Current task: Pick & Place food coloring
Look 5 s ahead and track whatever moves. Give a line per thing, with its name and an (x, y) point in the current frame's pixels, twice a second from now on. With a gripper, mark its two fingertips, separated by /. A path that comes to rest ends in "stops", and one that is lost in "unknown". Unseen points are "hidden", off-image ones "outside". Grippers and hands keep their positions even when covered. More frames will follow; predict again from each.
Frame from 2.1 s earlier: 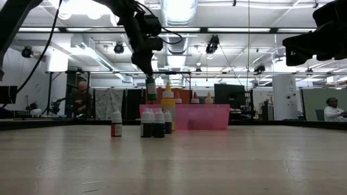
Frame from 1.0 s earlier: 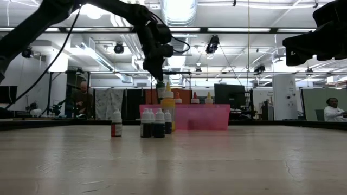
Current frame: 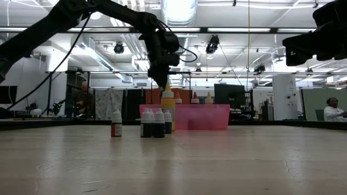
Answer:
robot's left gripper: (164, 91)/(165, 91) (167, 99)/(168, 98) (166, 100)/(167, 100) (167, 102)/(169, 102) (168, 103)/(169, 103) (168, 103)/(170, 102) (166, 99)/(168, 98) (165, 90)/(167, 88) (170, 76)/(173, 74) (174, 66)/(177, 62) (164, 54)/(164, 49)

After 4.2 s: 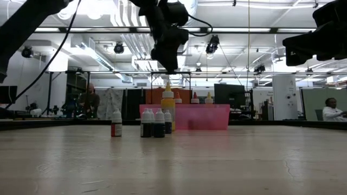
robot's left gripper: (172, 73)/(175, 69) (170, 62)/(172, 57) (158, 58)/(158, 53) (159, 71)/(159, 66) (166, 82)/(166, 79) (169, 75)/(170, 71) (173, 82)/(173, 79) (171, 91)/(172, 88) (174, 98)/(175, 96) (173, 100)/(174, 98) (173, 99)/(173, 98)

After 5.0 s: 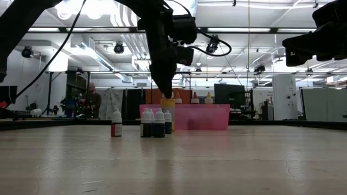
yellow squeeze bottle: (168, 108) (165, 100) (161, 93) (158, 85) (158, 94) (157, 102) (158, 104) (158, 106) (158, 108) stops
robot's left gripper: (173, 99)/(173, 98) (168, 79)/(168, 77) (162, 73)/(163, 71) (159, 80)/(160, 79) (159, 89)/(160, 88) (158, 97)/(159, 97) (159, 99)/(160, 99) (160, 98)/(161, 98) (159, 104)/(160, 104) stops

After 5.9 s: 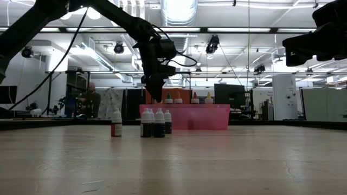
robot's left gripper: (158, 103)/(161, 104) (158, 90)/(161, 90) (165, 77)/(168, 76) (174, 68)/(175, 65) (173, 61)/(174, 58) (166, 58)/(166, 54) (157, 51)/(157, 45) (153, 44)/(154, 37) (148, 40)/(148, 33) (149, 46)/(150, 40) (154, 56)/(153, 47)

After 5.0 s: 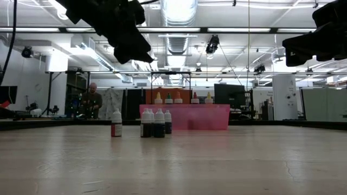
small dark blue dropper bottle: (168, 122) (168, 122) (168, 122) (168, 122) (168, 122) (168, 122) (168, 122) (168, 122) (168, 122) (168, 122) (168, 115)
robot's left gripper: (154, 56)/(153, 47) (163, 66)/(162, 60) (172, 81)/(171, 76) (174, 98)/(173, 94) (177, 101)/(176, 97) (177, 111)/(175, 108) (178, 117)/(176, 115) stops

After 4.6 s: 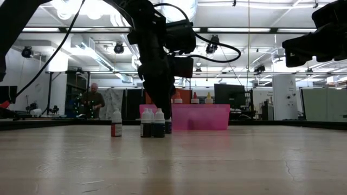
small dark blue dropper bottle: (168, 122) (168, 113) (179, 79) (174, 78) (172, 83) (177, 92) (179, 93) (181, 94) (184, 93) (186, 92) (184, 100)
robot's left gripper: (177, 118)/(176, 117) (176, 110)/(176, 110) (184, 75)/(184, 74) (177, 76)/(177, 75) (174, 82)/(174, 81) (181, 92)/(181, 91) (187, 98)/(187, 98) (183, 95)/(184, 94) (190, 88)/(190, 87) (191, 88)/(190, 88) (186, 96)/(185, 96)

